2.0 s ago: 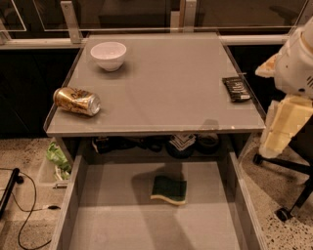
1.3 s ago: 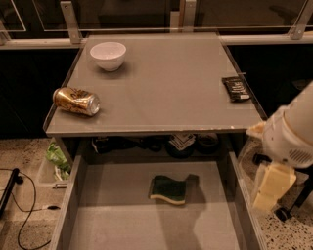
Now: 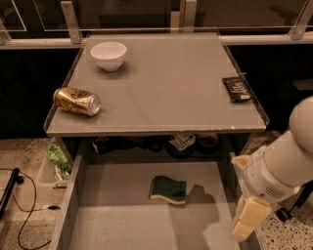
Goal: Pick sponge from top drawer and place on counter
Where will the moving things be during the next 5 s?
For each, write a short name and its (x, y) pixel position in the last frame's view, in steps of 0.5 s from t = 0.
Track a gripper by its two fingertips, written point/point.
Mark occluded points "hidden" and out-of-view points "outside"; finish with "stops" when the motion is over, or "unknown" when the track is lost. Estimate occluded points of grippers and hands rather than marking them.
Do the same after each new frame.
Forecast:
robot gripper: (236, 239)/(232, 161) (218, 240)/(221, 168) (207, 238)/(215, 168) (202, 235)/(210, 169) (191, 227)/(204, 166) (183, 220)/(198, 163) (176, 217)/(190, 163) (170, 219)/(184, 164) (165, 222)/(179, 166) (163, 212)/(173, 174) (162, 205)/(170, 178)

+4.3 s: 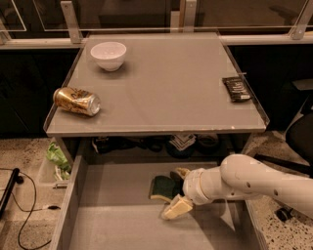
green and yellow sponge: (169, 190) (166, 191) (167, 191) (173, 183) (186, 171) (205, 154) (221, 134) (216, 128) (202, 111) (189, 94) (186, 87)
robot gripper: (163, 217)/(176, 169) (162, 206)/(170, 178) (162, 204)/(170, 179) (170, 196)/(176, 171) (183, 184)/(188, 158) (202, 167)/(206, 140) (217, 150)/(222, 119) (212, 143)/(216, 113) (200, 125)/(202, 96) (188, 108)/(190, 80) (184, 98)/(189, 74)

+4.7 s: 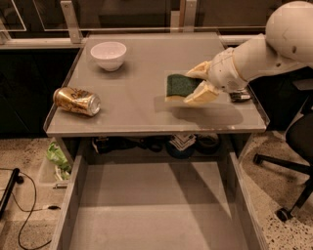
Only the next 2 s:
robot gripper: (184, 102)/(186, 75) (184, 97)/(190, 74) (183, 95)/(191, 73) (182, 96)/(190, 73) (181, 101)/(189, 75)

